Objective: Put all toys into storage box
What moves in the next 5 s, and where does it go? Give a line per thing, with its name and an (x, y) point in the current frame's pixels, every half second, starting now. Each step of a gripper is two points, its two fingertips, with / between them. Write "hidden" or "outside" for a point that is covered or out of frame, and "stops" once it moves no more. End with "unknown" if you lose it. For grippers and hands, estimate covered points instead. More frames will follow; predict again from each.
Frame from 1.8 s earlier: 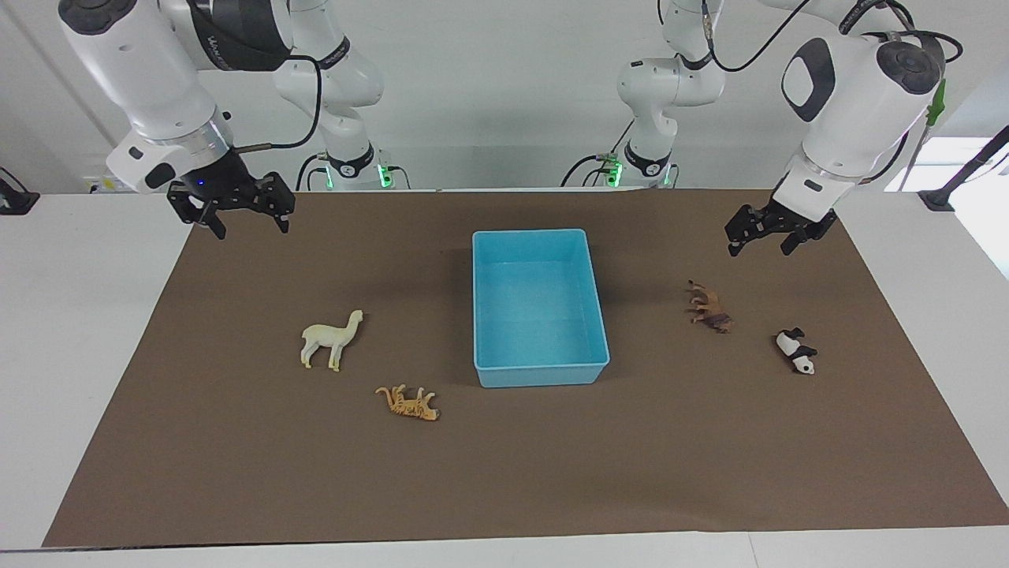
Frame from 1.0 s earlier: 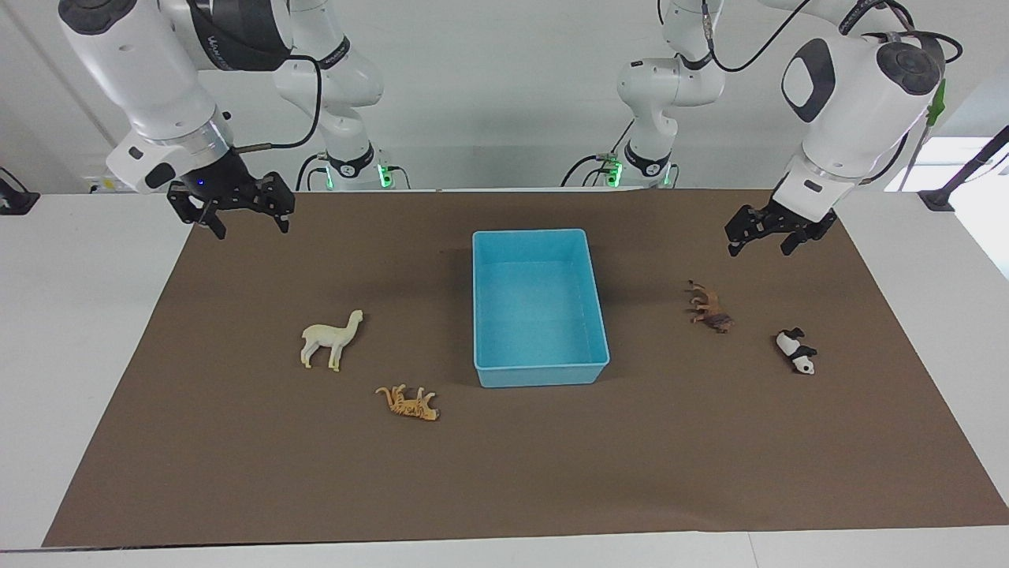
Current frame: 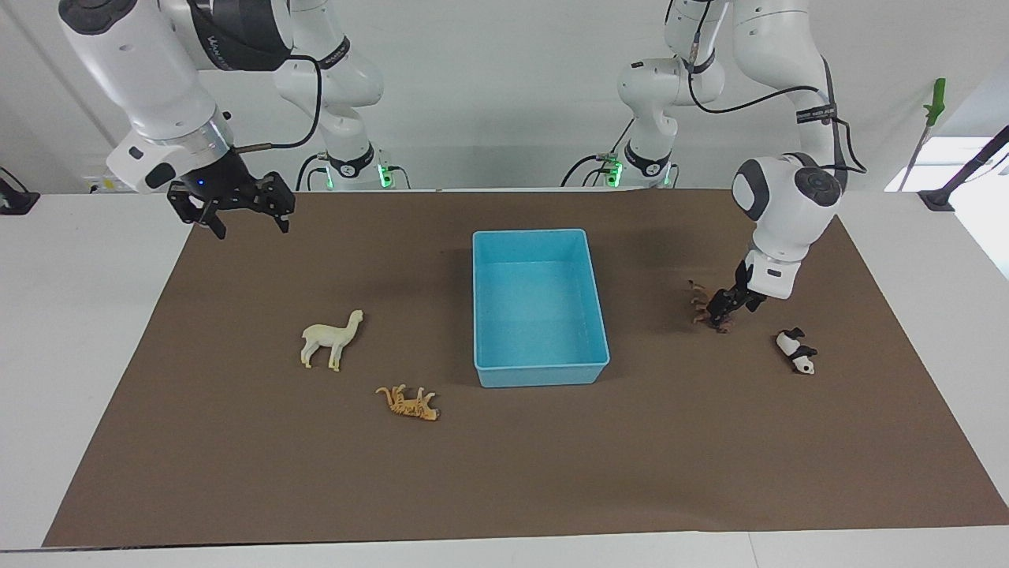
brown toy lion: (709, 308) (709, 308) (709, 308) (709, 307) (712, 306) (726, 302) (634, 307) (553, 311) (545, 321) stops
cream toy llama: (331, 338) (331, 338) (331, 338) (331, 338) (331, 338) (331, 338) (331, 338) (331, 338) (331, 338) (331, 338) (382, 314)
robot's left gripper: (717, 324)/(750, 310) (717, 328)/(742, 308) (710, 335)/(733, 316) (712, 334)/(727, 322) (713, 333)/(724, 324) (730, 333)/(740, 321) (616, 340)/(624, 327) (553, 331)/(564, 321) (569, 321)/(592, 296) (688, 325)/(719, 303) (782, 338)/(820, 323)
robot's right gripper: (224, 234)/(282, 229) (224, 234)/(282, 229) (224, 234)/(282, 229) (214, 233)/(272, 229) (201, 229)/(258, 226) (242, 296)/(296, 292) (268, 340)/(315, 339) (275, 339)/(319, 342) (275, 350)/(317, 355) (288, 355)/(316, 358) (297, 354)/(303, 355)

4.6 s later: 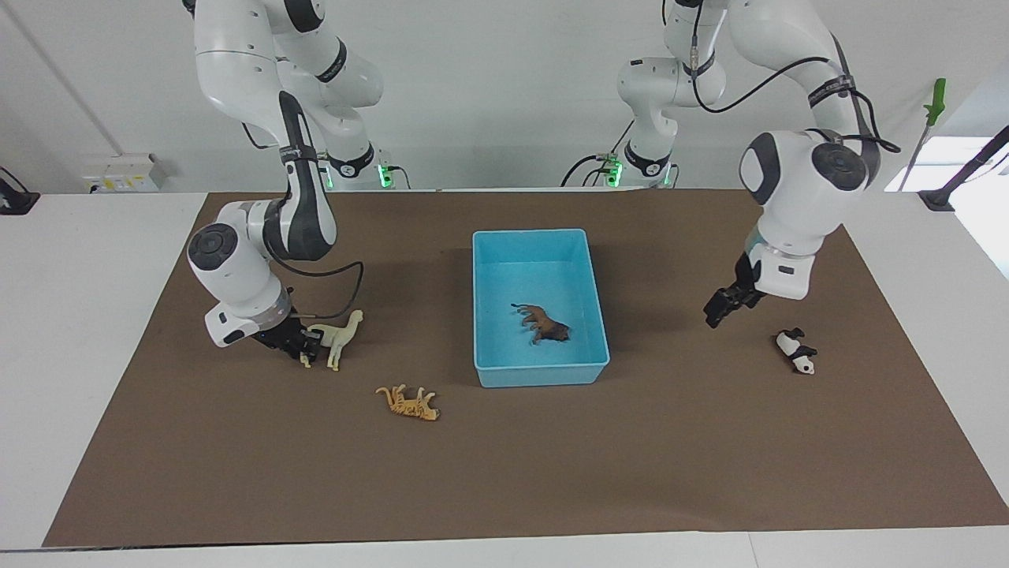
cream toy llama: (331, 338) (391, 310) (451, 283) (511, 256) (517, 307) (520, 341) stops
toy panda: (796, 352) (796, 352) (796, 352) (796, 352) (804, 349) (786, 340) (731, 320) (639, 289) (568, 286) (564, 299) (562, 293)
robot's left gripper: (709, 325)/(742, 305) (785, 342)/(823, 329) (786, 354)/(826, 343) (776, 350)/(814, 339) (786, 349)/(799, 345) (778, 344)/(785, 341) (670, 305)/(676, 300) (560, 276)/(566, 272) (540, 287)/(558, 275) (579, 280)/(609, 256) (700, 250)/(737, 232)
robot's right gripper: (292, 355)/(314, 358) (294, 353)/(300, 353) (348, 319)/(356, 319) (487, 284)/(494, 284) (492, 290)/(510, 289) (410, 312)/(462, 308) (363, 366)/(410, 340) (360, 384)/(391, 348) (391, 405)/(418, 369) (398, 415)/(423, 379) (404, 418)/(426, 384)

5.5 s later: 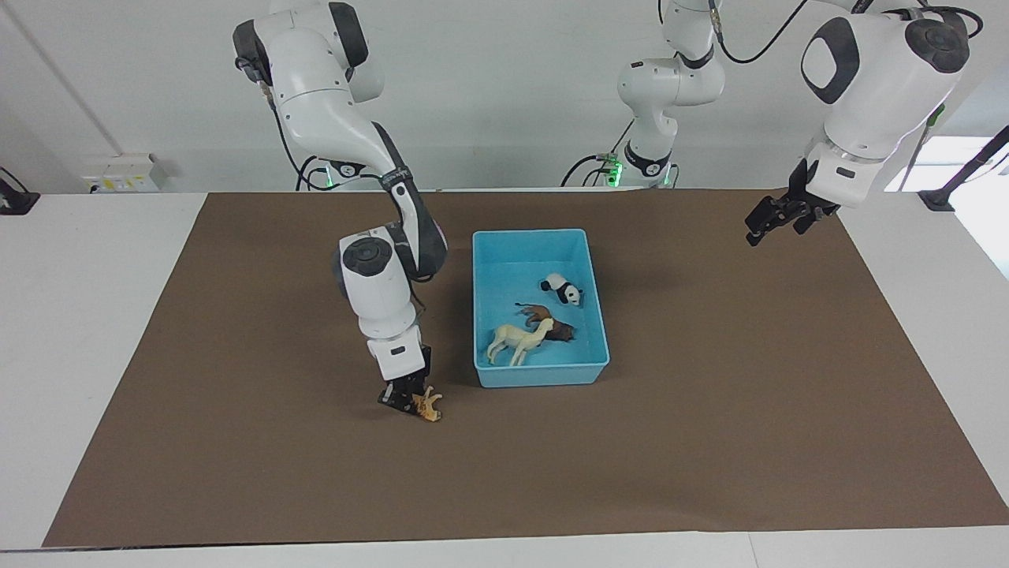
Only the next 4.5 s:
orange toy tiger: (416, 404) (453, 370) (489, 336) (525, 319) (539, 323) stops
robot's left gripper: (756, 241)/(799, 230) (746, 240)/(791, 231) (738, 229)/(784, 223) stops
robot's right gripper: (409, 412)/(417, 399) (398, 394)/(410, 382) (475, 329)/(491, 323) (504, 294)/(538, 288) (382, 291)/(438, 288) (271, 246)/(332, 247) (211, 238)/(271, 234) (227, 227)/(284, 225) (222, 234)/(280, 232) (216, 234)/(273, 233)

